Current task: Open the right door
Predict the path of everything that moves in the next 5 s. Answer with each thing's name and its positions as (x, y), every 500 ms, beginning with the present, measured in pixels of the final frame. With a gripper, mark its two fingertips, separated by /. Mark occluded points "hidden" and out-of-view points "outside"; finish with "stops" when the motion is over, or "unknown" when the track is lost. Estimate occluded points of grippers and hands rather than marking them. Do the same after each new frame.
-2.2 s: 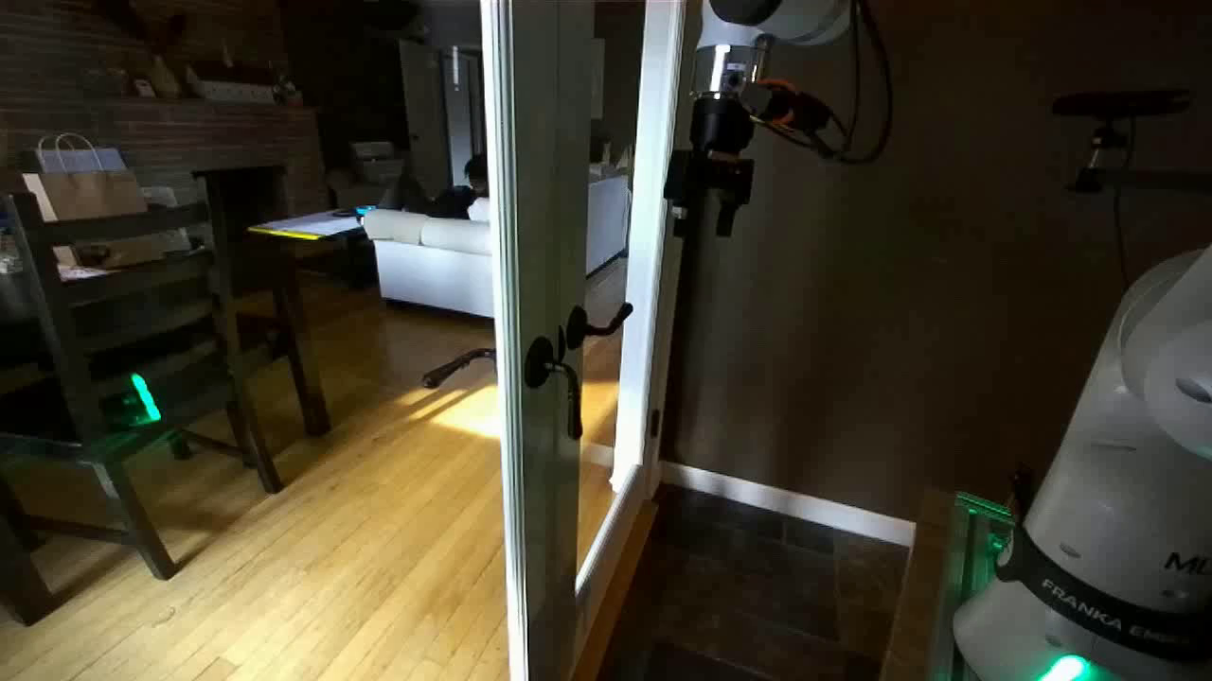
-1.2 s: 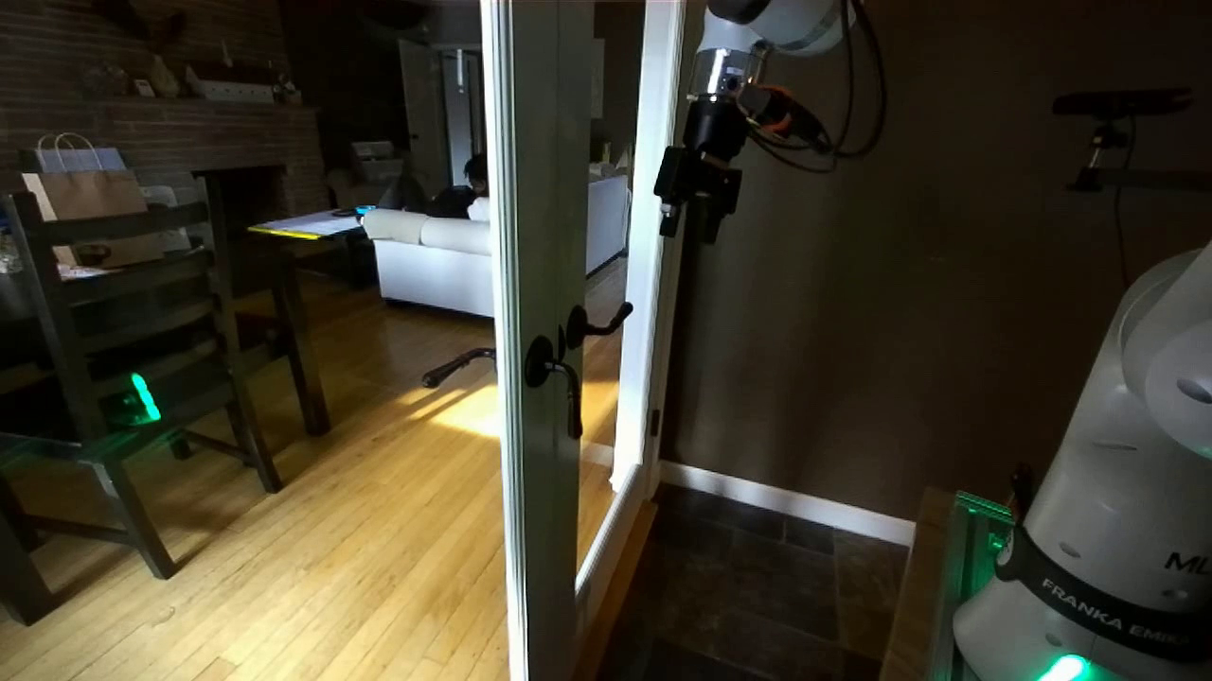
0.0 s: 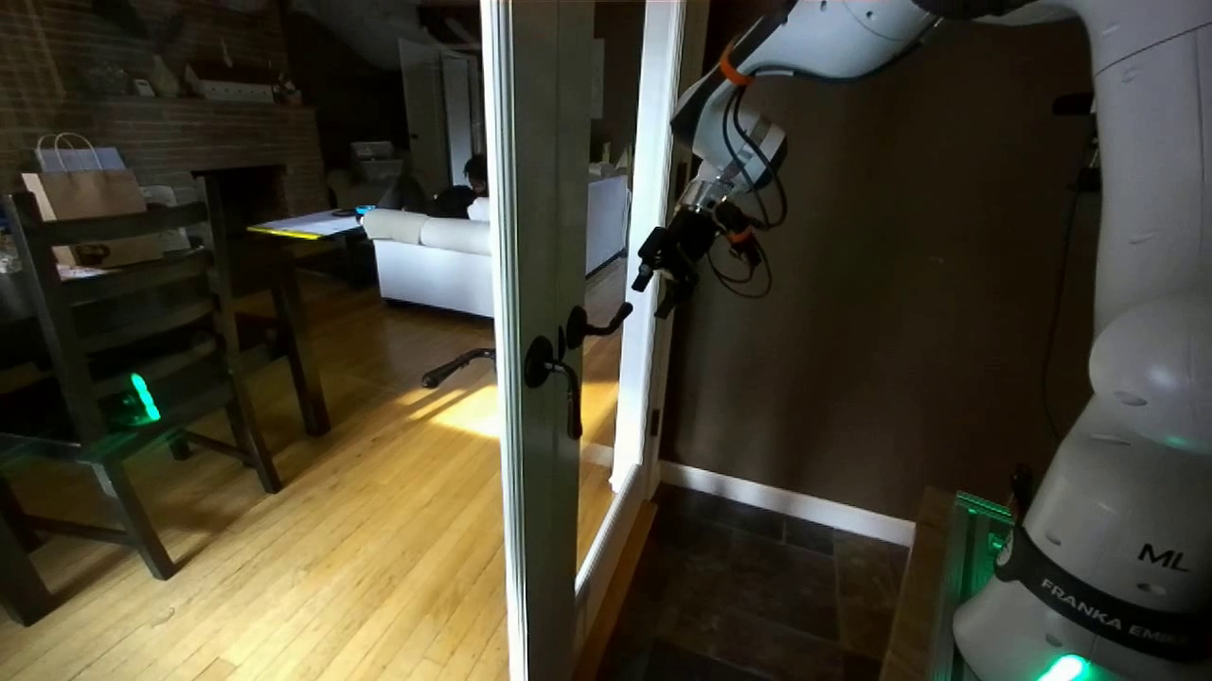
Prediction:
gripper: (663, 319)/(641, 294) (641, 323)/(628, 306) (630, 322)/(622, 310) (627, 326)/(620, 316) (626, 335)/(619, 324) (623, 350)/(616, 337) (616, 371)/(610, 356) (612, 409)/(605, 395) (651, 469)/(642, 457) (703, 419)/(699, 414) (742, 362)/(730, 351)

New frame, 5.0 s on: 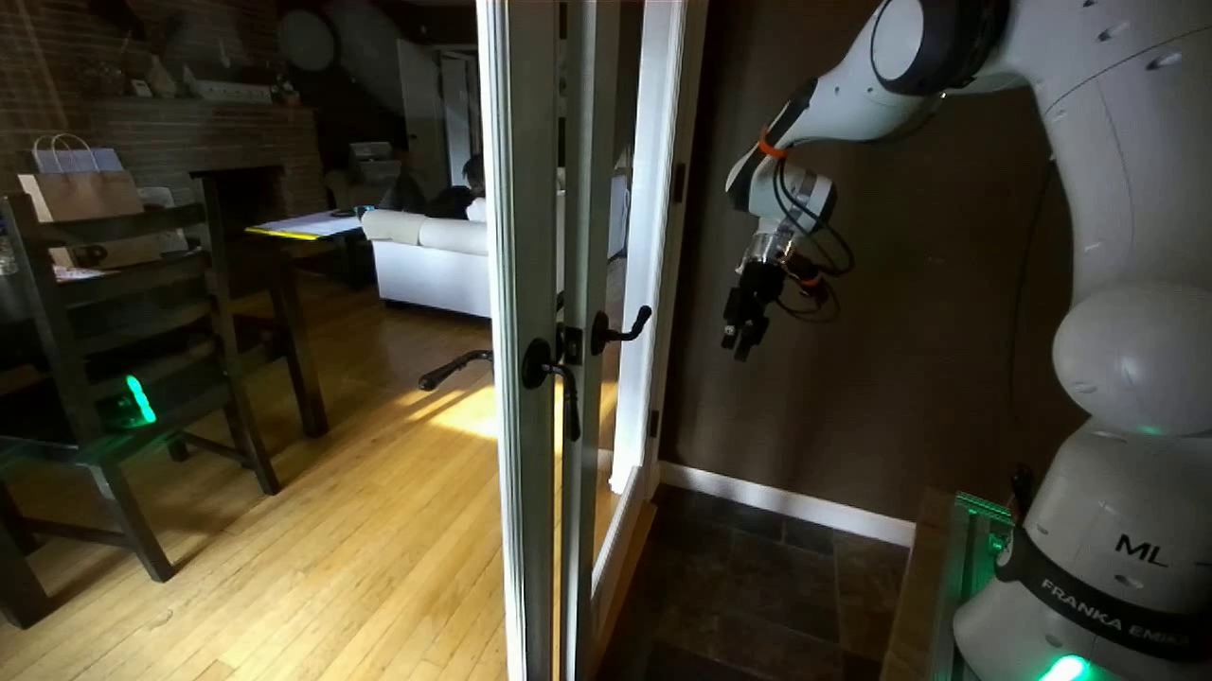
gripper: (742, 362)/(730, 351) (731, 319)/(716, 315) (724, 312)/(710, 313) (691, 307)/(679, 318) (678, 307)/(669, 323) (667, 287)/(659, 305) (656, 290)/(648, 307) (645, 305)/(643, 312) (629, 312)/(629, 312) (619, 324)/(619, 324) (629, 331)/(629, 331)

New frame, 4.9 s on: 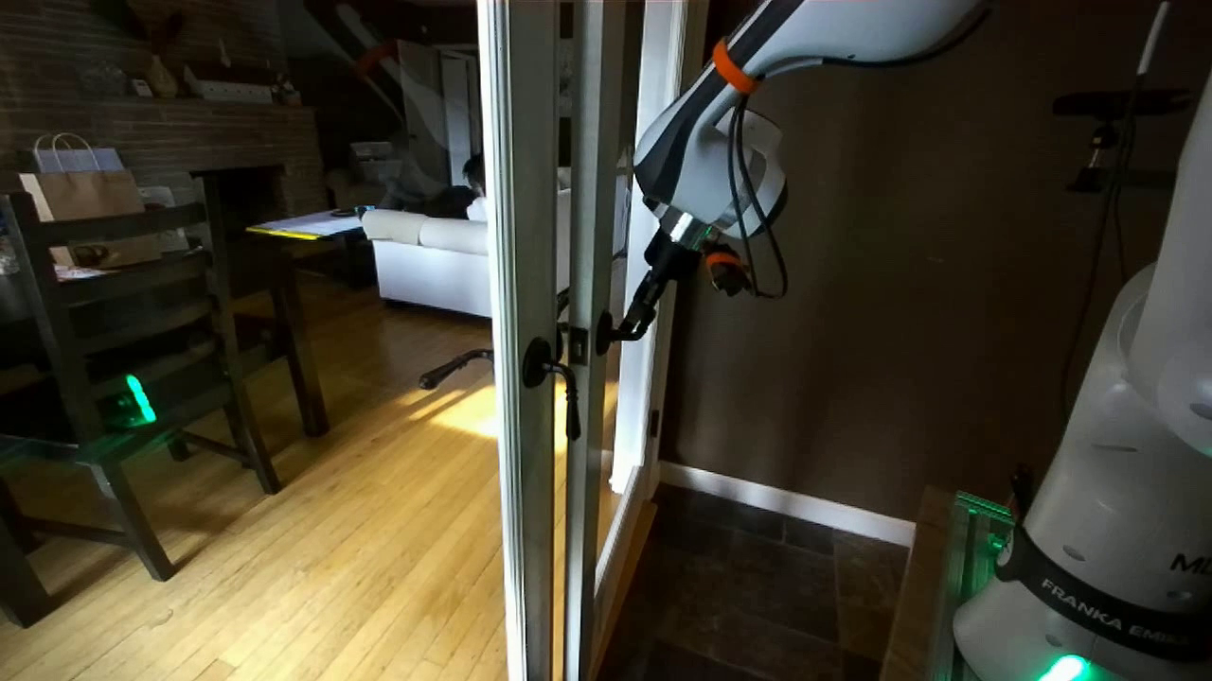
white-framed glass door: (625, 305) (637, 309) (650, 312) stops
gripper: (625, 331)/(625, 332) (646, 332)/(646, 332) (671, 319)/(671, 319) (717, 286)/(717, 286) (720, 280)/(720, 280) (698, 316)/(698, 316) (667, 346)/(667, 347) (615, 327)/(615, 327) (603, 306)/(602, 306) (617, 292)/(617, 293) (625, 296)/(625, 297)

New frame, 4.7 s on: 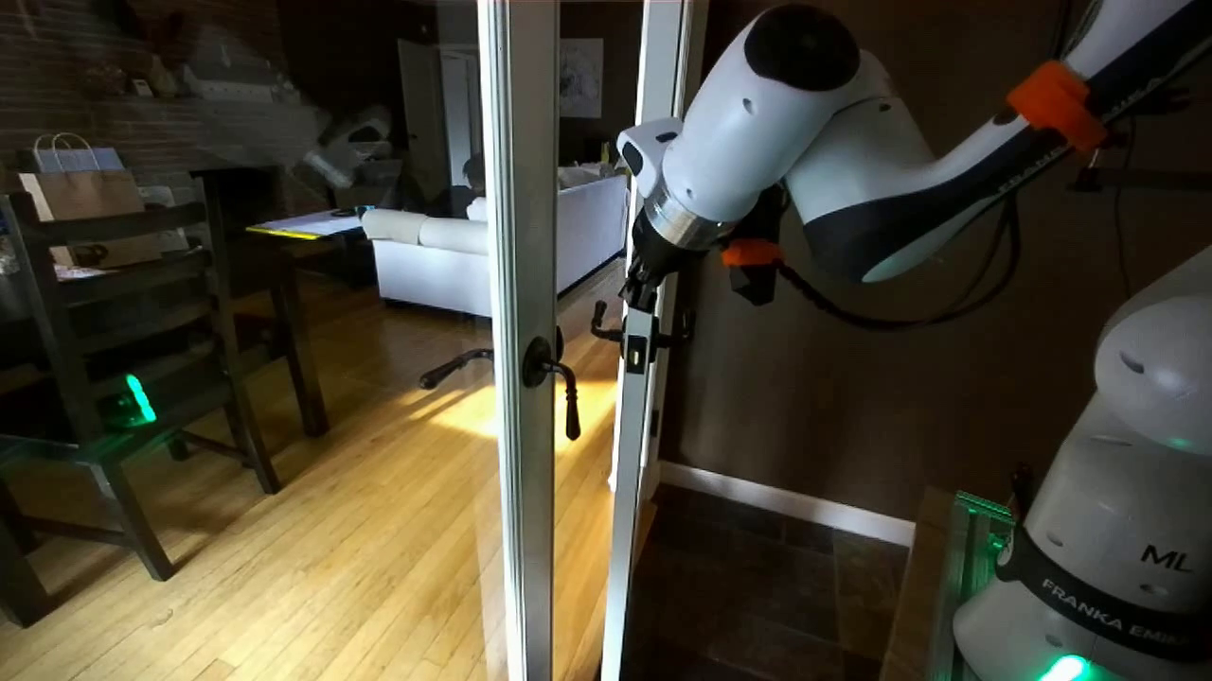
white-framed glass door: (650, 312) (650, 312) (650, 312) (651, 312) (657, 313) (670, 314) (690, 314) (710, 314) (731, 313) (753, 312) (772, 311)
gripper: (623, 294)/(623, 294) (625, 297)/(625, 298) (619, 294)/(619, 295) (611, 287)/(611, 288) (622, 306)/(622, 307) (644, 314)/(644, 314) (684, 312)/(684, 312) (718, 298)/(718, 298) (762, 273)/(761, 273) (795, 274)/(795, 274) (828, 279)/(828, 279)

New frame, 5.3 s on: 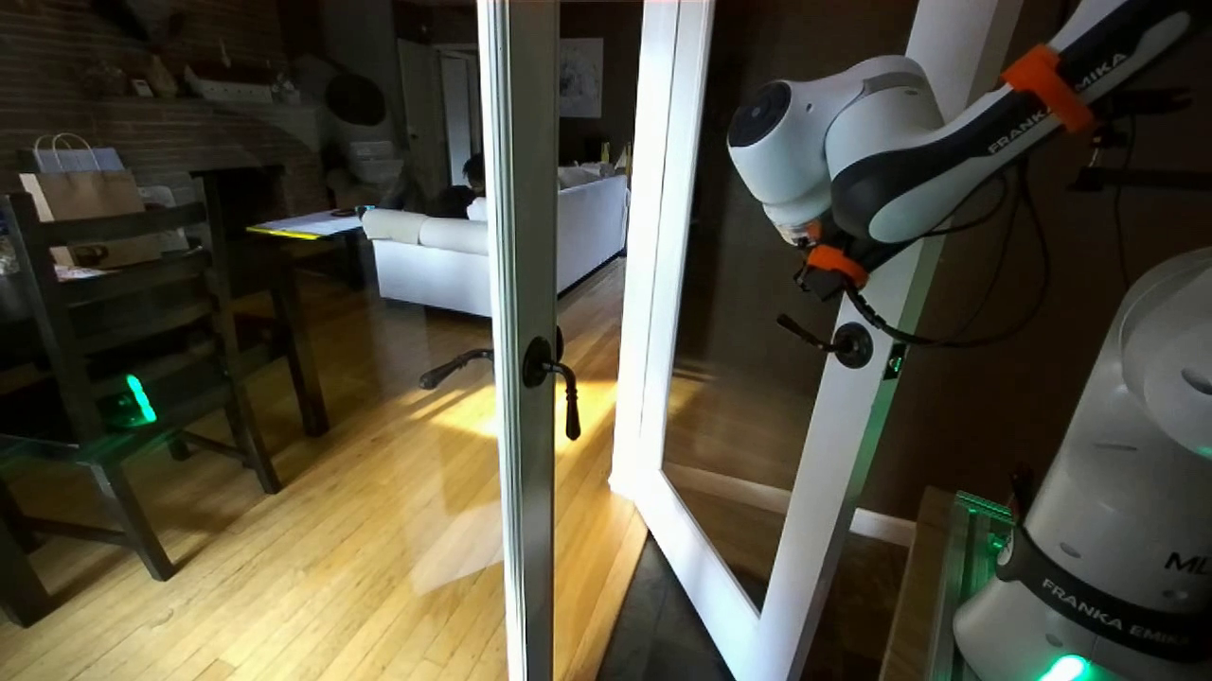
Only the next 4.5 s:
white-framed glass door: (782, 310) (796, 310) (805, 308) (813, 307) (822, 305) (828, 304) stops
gripper: (851, 283)/(851, 283) (881, 286)/(881, 287) (898, 281)/(898, 282) (909, 270)/(908, 270) (926, 267)/(925, 267) (934, 262)/(934, 262) (931, 259)/(931, 259) (923, 262)/(922, 262) (864, 268)/(863, 268) (838, 295)/(823, 309)

